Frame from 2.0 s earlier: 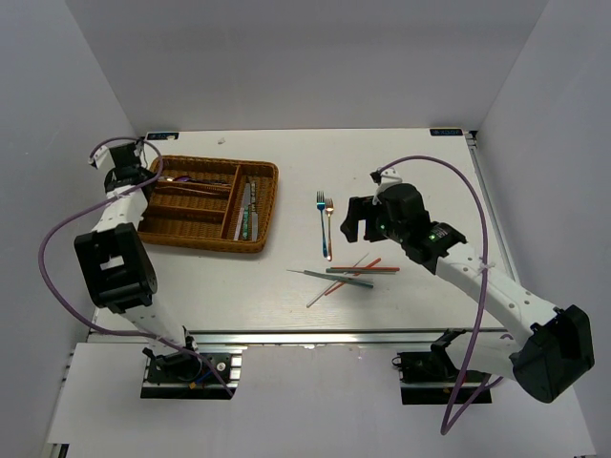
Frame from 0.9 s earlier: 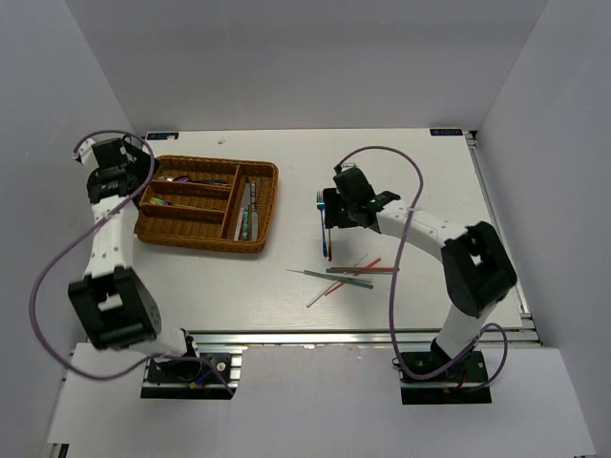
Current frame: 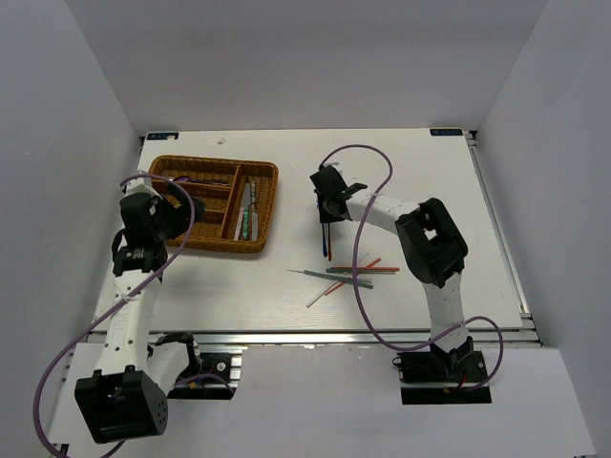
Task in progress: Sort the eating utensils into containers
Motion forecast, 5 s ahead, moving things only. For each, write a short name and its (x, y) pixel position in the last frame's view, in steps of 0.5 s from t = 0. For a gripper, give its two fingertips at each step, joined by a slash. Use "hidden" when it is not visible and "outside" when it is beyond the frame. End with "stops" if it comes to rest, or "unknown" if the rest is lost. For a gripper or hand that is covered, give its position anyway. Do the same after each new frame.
copper fork: (329, 229) (334, 227) (326, 214) (317, 224) (308, 226) (225, 202) (192, 189) (188, 190) (186, 199) stops
robot's left gripper: (177, 219)/(201, 203) (194, 217)/(217, 202) (281, 197)/(298, 188) (302, 185)/(306, 183) (304, 183)/(304, 183) (218, 162)/(218, 162) (154, 160)/(154, 160) (157, 173)/(156, 163) (156, 189)/(157, 163) (146, 193)/(153, 166) (138, 198)/(156, 174)
robot's right gripper: (326, 218)/(332, 217) (334, 216)/(334, 216) (324, 201)/(324, 201) (304, 217)/(304, 217) (302, 213)/(302, 213) (309, 206)/(334, 197) (326, 210)/(352, 201) (325, 214)/(351, 206) (316, 212)/(342, 206) (317, 215)/(341, 211) (313, 221)/(322, 219)

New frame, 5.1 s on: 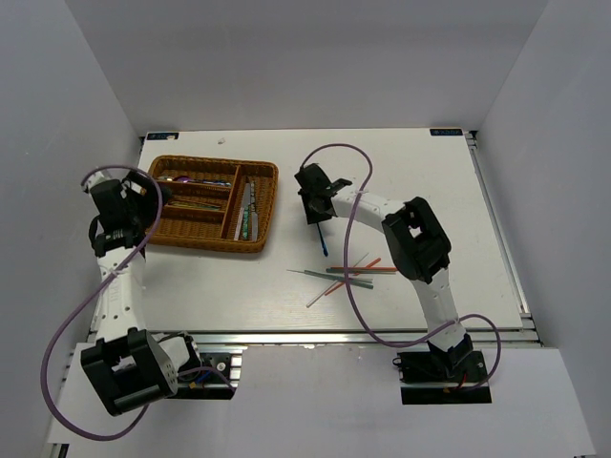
blue fork: (318, 223) (320, 227) (292, 212) (280, 216) (224, 180) (208, 189) (192, 198) (187, 201) stops
white chopstick: (330, 276) (330, 276) (330, 276) (330, 276) (330, 276) (330, 276) (330, 276) (330, 276) (330, 276) (334, 274) (344, 266)
robot's left gripper: (148, 213)/(166, 189) (219, 205)/(236, 191) (257, 190)/(274, 181) (268, 190)/(268, 190) (169, 164)/(169, 164) (141, 175)/(141, 175) (141, 193)/(157, 175) (162, 179)/(187, 161) (188, 237)/(218, 226) (194, 233)/(224, 224) (195, 233)/(225, 224)
robot's right gripper: (312, 220)/(318, 219) (318, 221)/(318, 221) (285, 208)/(285, 208) (279, 213)/(280, 213) (332, 206)/(363, 199) (347, 217)/(377, 212) (346, 217)/(376, 211) (338, 233)/(363, 223) (342, 286)/(348, 281) (346, 285)/(350, 281) (345, 279)/(345, 279)

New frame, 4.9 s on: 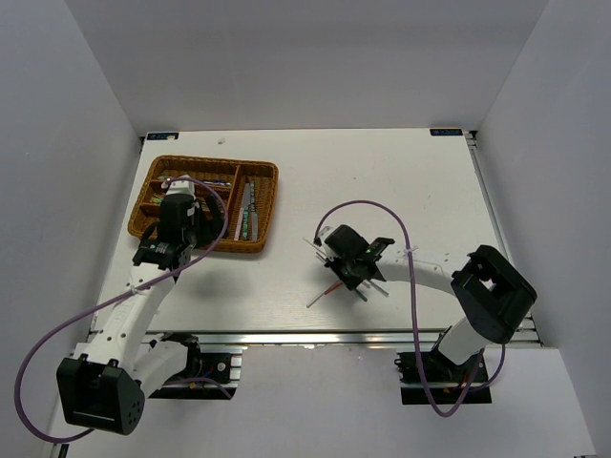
green chopstick: (342, 277) (332, 265) (254, 216) (201, 196) (185, 217) (179, 231) (178, 234) (178, 234) (178, 234) hidden hidden
robot's left gripper: (195, 233)/(225, 224) (193, 233)/(223, 224) (140, 237)/(168, 214) (134, 237)/(161, 213) (135, 237)/(162, 213) (138, 234)/(166, 212) (251, 226)/(282, 217) (349, 245)/(377, 237) (343, 247)/(367, 237) (222, 214)/(250, 193) (165, 238)/(200, 222)
robot's right gripper: (346, 281)/(346, 281) (337, 270)/(337, 270) (245, 211)/(245, 211) (201, 192)/(201, 192) (192, 215)/(193, 213) (201, 224)/(209, 209) (377, 188)/(408, 192) (428, 212)/(461, 223) (418, 221)/(451, 229) (360, 255)/(382, 250) (349, 274)/(357, 270)

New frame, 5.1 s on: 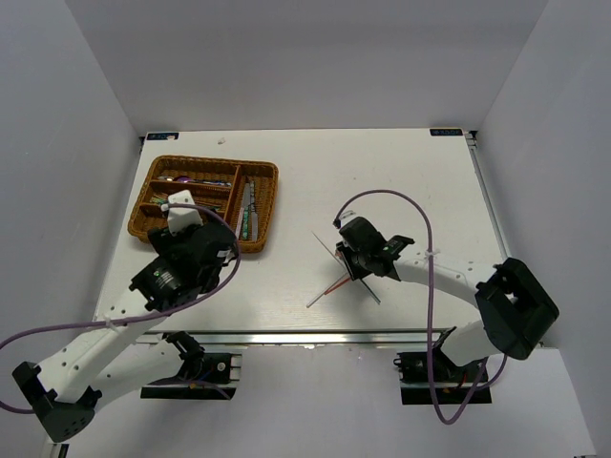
orange chopstick: (368, 266) (368, 266) (368, 266) (368, 266) (368, 264) (368, 261) (346, 240) (304, 248) (295, 247) (243, 233) (172, 218)
robot's left gripper: (172, 238)/(207, 225) (181, 236)/(217, 226) (184, 236)/(220, 228) (186, 236)/(222, 228) (186, 236)/(222, 229) (186, 236)/(222, 228) (210, 230)/(244, 222) (276, 217)/(296, 211) (288, 214)/(288, 214) (188, 180)/(188, 180) (143, 202)/(143, 202)
robot's right gripper: (350, 270)/(358, 266) (351, 259)/(356, 256) (352, 260)/(358, 255) (354, 261)/(360, 257) (356, 260)/(360, 258) (359, 260)/(359, 259) (335, 227)/(336, 227) (293, 236)/(293, 236) (288, 235)/(288, 235) (319, 224)/(346, 214) (339, 231)/(367, 221)

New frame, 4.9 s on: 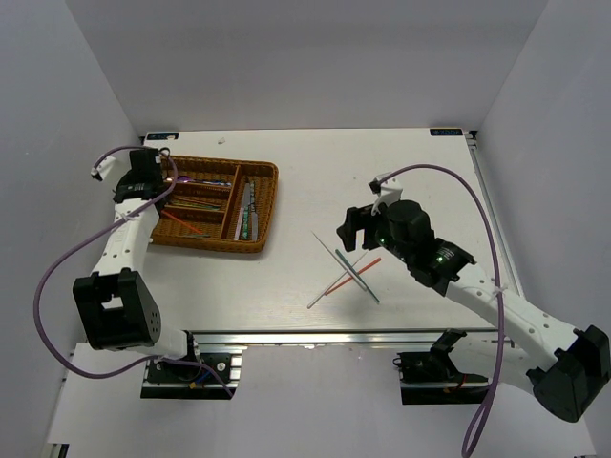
white chopstick: (340, 262) (340, 262) (340, 262) (340, 262) (340, 262) (340, 262) (334, 263) (300, 240) (275, 226) (207, 214) (175, 223)
robot's left gripper: (143, 202)/(143, 202) (159, 220)/(159, 220) (156, 232)/(168, 205) (152, 206)/(175, 183) (166, 228)/(193, 211) (168, 228)/(194, 210) (171, 226)/(197, 210) (252, 220)/(264, 207) (272, 207)/(272, 207) (178, 199)/(178, 199) (147, 215)/(147, 215)
robot's right gripper: (338, 229)/(366, 220) (338, 235)/(366, 225) (332, 257)/(356, 244) (346, 274)/(354, 269) (331, 261)/(340, 255) (332, 261)/(339, 256) (333, 260)/(333, 260) (295, 234)/(295, 234) (279, 237)/(279, 237) (308, 227)/(334, 216) (330, 234)/(356, 225)

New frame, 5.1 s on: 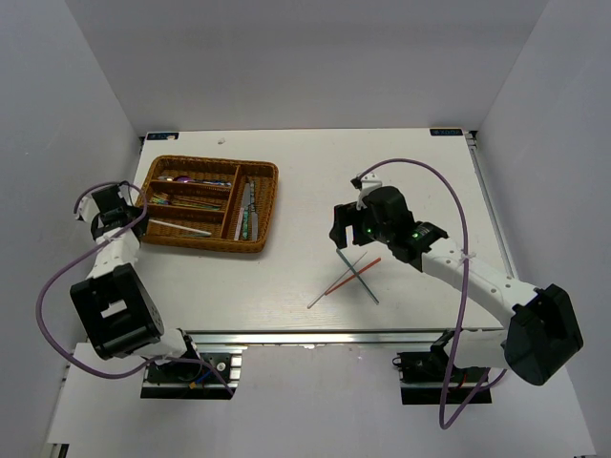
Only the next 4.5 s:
green chopstick: (358, 277) (358, 277) (358, 277) (358, 277) (356, 275) (348, 268) (327, 256) (307, 245) (301, 236) (222, 208)
robot's left gripper: (145, 217)/(145, 217) (153, 218)/(157, 205) (157, 219)/(168, 192) (152, 215)/(173, 192) (160, 224)/(181, 202) (162, 224)/(183, 203) (216, 210)/(234, 193) (288, 209)/(299, 199) (295, 206)/(295, 206) (224, 195)/(224, 195)
robot's right gripper: (330, 234)/(356, 225) (332, 237)/(358, 228) (351, 258)/(371, 249) (354, 272)/(360, 268) (352, 272)/(357, 269) (353, 270)/(354, 269) (342, 257)/(342, 257) (304, 241)/(304, 240) (298, 232)/(298, 232) (302, 228)/(328, 218)

